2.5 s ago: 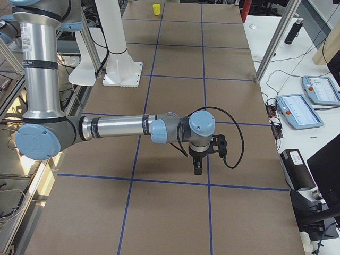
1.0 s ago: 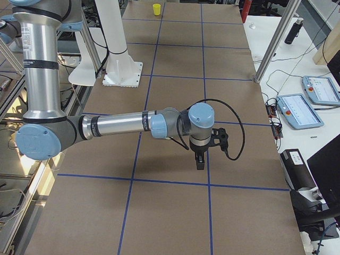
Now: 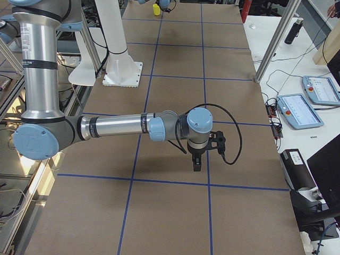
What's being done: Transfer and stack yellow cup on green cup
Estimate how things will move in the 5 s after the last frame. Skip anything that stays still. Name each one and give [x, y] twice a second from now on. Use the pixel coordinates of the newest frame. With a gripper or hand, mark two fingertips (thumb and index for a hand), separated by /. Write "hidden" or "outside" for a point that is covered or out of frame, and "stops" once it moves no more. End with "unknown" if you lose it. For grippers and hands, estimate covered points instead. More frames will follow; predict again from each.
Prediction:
human hand: [331, 16]/[328, 16] [329, 16]/[325, 16] [327, 15]/[323, 15] [326, 14]/[321, 14] [324, 12]/[319, 12] [325, 12]/[320, 11] outside outside outside outside outside
robot's left gripper: [158, 4]/[166, 10] [154, 7]/[162, 10] [153, 9]/[162, 10] [153, 10]/[162, 11] [152, 9]/[160, 9] [152, 8]/[159, 8] [152, 4]/[158, 5] outside/[166, 1] outside outside/[219, 4] [221, 18]/[223, 22]
robot's right gripper: [195, 149]/[196, 167] [194, 145]/[195, 164] [194, 144]/[196, 162] [195, 143]/[196, 162] [195, 142]/[197, 161] [194, 140]/[196, 159] [194, 139]/[196, 157] [195, 139]/[197, 157] [194, 140]/[196, 158] [195, 139]/[196, 157] [206, 128]/[207, 145]

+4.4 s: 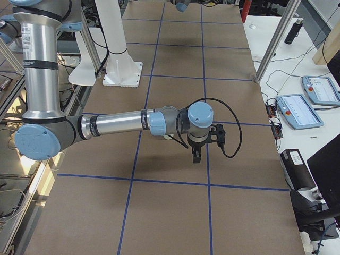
yellow cup: hidden hidden hidden [207, 33] hidden hidden [181, 57] [181, 57] [182, 58] hidden hidden
robot's left gripper: outside/[215, 2] [221, 13]/[224, 18] [217, 29]/[216, 33] [206, 40]/[202, 41] [196, 49]/[190, 50] [186, 58]/[180, 59] stops
robot's right gripper: [194, 140]/[196, 158] [202, 132]/[203, 149] [214, 114]/[214, 129] [213, 90]/[212, 103] [201, 65]/[200, 78] [196, 53]/[195, 65] [193, 53]/[191, 65] [190, 54]/[188, 66] [188, 56]/[187, 65] [187, 59]/[186, 64] [186, 60]/[186, 63]

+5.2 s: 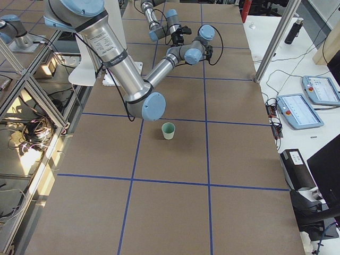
yellow cup: hidden hidden [190, 64] [191, 72] [192, 85] [193, 99] [183, 109] [171, 118] [170, 121] [170, 122] [170, 124]
robot's left gripper: [186, 61]/[179, 61] [187, 59]/[179, 59] [190, 58]/[181, 59] [197, 53]/[189, 55] [205, 40]/[200, 43] [208, 23]/[204, 27] [207, 19]/[203, 23] stops
robot's right gripper: [186, 61]/[186, 63] [185, 62]/[185, 62] [187, 64]/[187, 65] [206, 77]/[206, 78] [214, 88]/[214, 89] [198, 101]/[198, 102] [181, 115]/[181, 115] [173, 120]/[173, 121] [173, 122]/[173, 123] [174, 123]/[174, 124] [174, 126]/[174, 126]

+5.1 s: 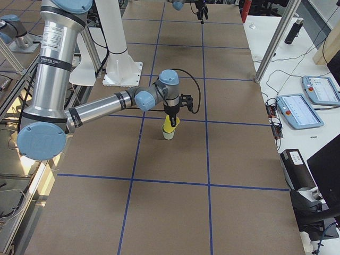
robot's left gripper: [206, 20]/[202, 24] [206, 20]/[202, 24] [209, 12]/[205, 16] outside/[201, 4] outside outside stops
robot's right gripper: [174, 126]/[174, 126] [173, 124]/[173, 129] [178, 121]/[180, 133] [181, 140]/[187, 155] [177, 156]/[180, 174] [173, 161]/[174, 179] [167, 167]/[167, 186] [169, 165]/[168, 184] [172, 163]/[171, 182] [173, 162]/[173, 181] [174, 161]/[174, 180]

